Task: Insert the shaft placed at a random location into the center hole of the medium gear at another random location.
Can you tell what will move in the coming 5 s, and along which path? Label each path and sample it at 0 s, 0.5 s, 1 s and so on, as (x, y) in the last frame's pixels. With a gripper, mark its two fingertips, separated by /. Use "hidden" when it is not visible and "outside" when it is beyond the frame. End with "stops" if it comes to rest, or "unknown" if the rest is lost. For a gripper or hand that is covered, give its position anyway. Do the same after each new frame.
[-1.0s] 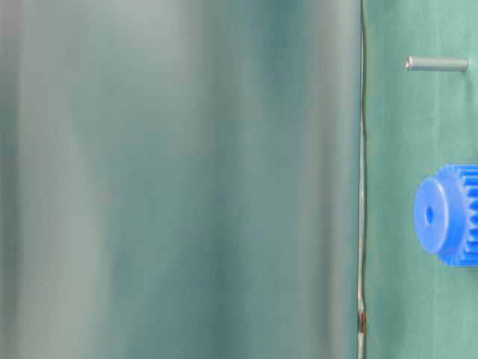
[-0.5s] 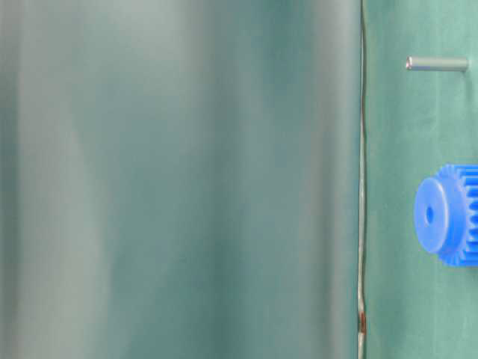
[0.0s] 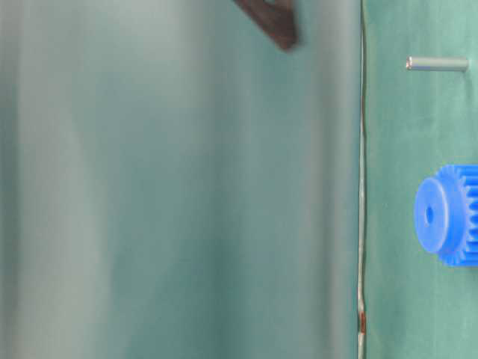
metal shaft: (438, 64) (439, 65) (440, 65) (418, 69) (364, 73) (352, 103) (363, 187) (372, 214) (393, 216) (417, 216) (437, 215)
black robot gripper: (291, 47)/(287, 45) (344, 57)/(340, 54) (397, 66)/(393, 63) (394, 73)/(391, 70) (341, 78)/(338, 74) (329, 108)/(326, 104) (338, 193)/(335, 189) (346, 220)/(343, 216) (368, 226)/(364, 220) (392, 225)/(388, 219) (411, 223)/(407, 217)

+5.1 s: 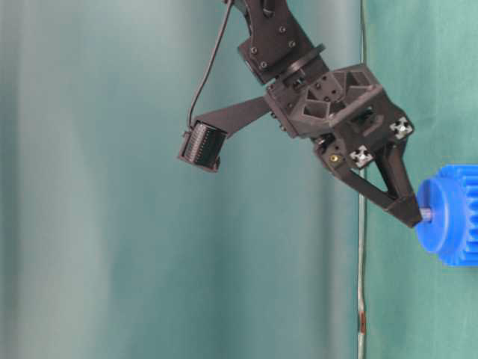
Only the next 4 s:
metal shaft: (441, 215) (450, 215) stops
black robot gripper: (415, 223)/(411, 217) (424, 223)/(419, 217) (430, 225)/(415, 214) (389, 228)/(376, 215) (336, 231)/(327, 216) (304, 198)/(298, 186) (280, 154)/(275, 145) (229, 61)/(228, 58) (213, 30)/(212, 28)

